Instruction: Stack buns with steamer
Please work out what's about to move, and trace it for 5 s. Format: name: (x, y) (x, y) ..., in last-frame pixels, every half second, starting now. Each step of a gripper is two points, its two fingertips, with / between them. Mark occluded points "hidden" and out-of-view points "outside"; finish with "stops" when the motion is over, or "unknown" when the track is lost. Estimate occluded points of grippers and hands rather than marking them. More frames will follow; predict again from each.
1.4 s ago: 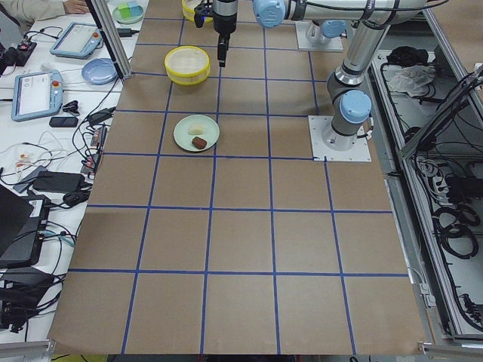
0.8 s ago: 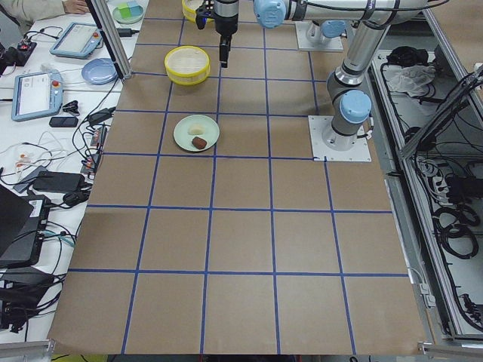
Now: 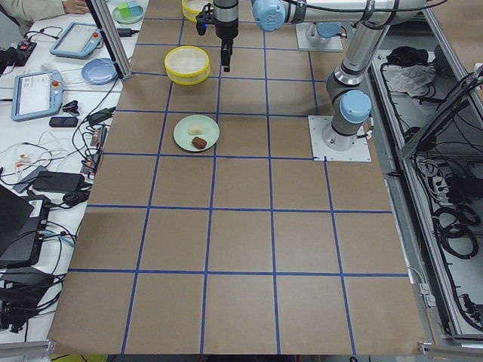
white bun: (196, 130) (196, 130) (196, 130) (196, 130) (196, 130) (192, 125) (186, 119) hidden hidden hidden hidden
robot's left gripper: (227, 72)/(229, 57) (217, 94)/(219, 79) (204, 117)/(205, 102) (196, 132)/(197, 117) (194, 134)/(194, 120) (194, 132)/(195, 125) (180, 112)/(180, 110) (174, 77)/(173, 75) (181, 63)/(181, 61) (185, 68)/(184, 66) (186, 73)/(183, 60)
robot's right gripper: outside outside outside outside outside (204, 0)/outside outside outside outside stops

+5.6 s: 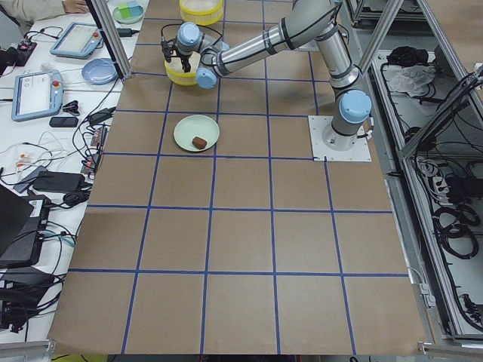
brown bun: (199, 143) (199, 143) (199, 143) (199, 143) (199, 143) (199, 143) (196, 140) (191, 137) (187, 116) (185, 106) (184, 105)
yellow steamer basket: (202, 9) (197, 20) (193, 31) (188, 42) (187, 45) (187, 47) (185, 50) (184, 52) stops
robot's left gripper: (184, 69)/(179, 50) (178, 87)/(176, 69) (185, 123)/(188, 107) (197, 145)/(204, 130) (195, 146)/(202, 132) (195, 148)/(201, 137) (195, 145)/(198, 140) (188, 140)/(189, 138) (183, 119)/(184, 117) (182, 105)/(181, 103) (181, 104)/(181, 102)
robot's right gripper: outside (206, 11)/(207, 11) (200, 23)/(201, 22) (196, 32)/(196, 31) (194, 37)/(194, 37) (194, 38)/(194, 37) (191, 38)/(191, 37) (190, 41)/(191, 40) stops

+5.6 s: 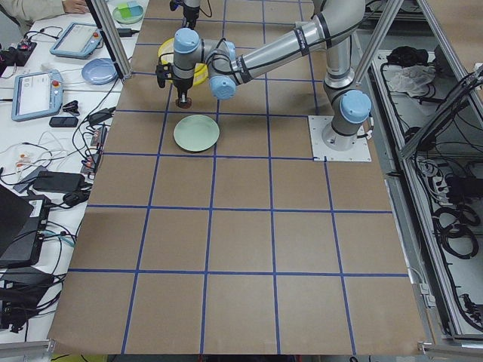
brown bun: (183, 103) (183, 103) (182, 95) (178, 82) (181, 59) hidden hidden hidden (165, 55) stops
robot's left gripper: (181, 106)/(181, 104) (181, 106)/(181, 104) (181, 103)/(181, 101) (176, 86)/(176, 84) (174, 58)/(173, 56) (181, 50)/(180, 47) (184, 51)/(182, 46) (186, 55)/(177, 36) (186, 51)/(178, 31) (188, 65)/(187, 46) (203, 75)/(204, 59)
robot's right gripper: (188, 43)/(191, 39) (188, 35)/(192, 30) (203, 12)/(207, 2) outside outside outside outside outside outside outside outside

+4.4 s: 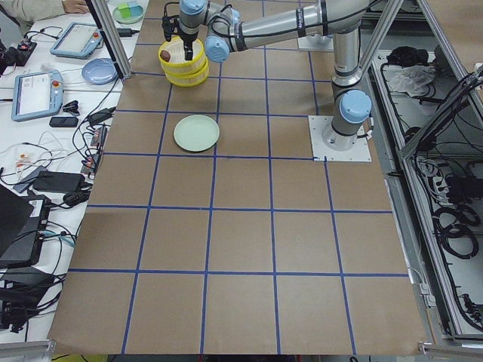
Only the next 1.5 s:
robot's left gripper: (187, 60)/(185, 40) (196, 75)/(198, 58) (218, 69)/(219, 54) (224, 66)/(225, 51)

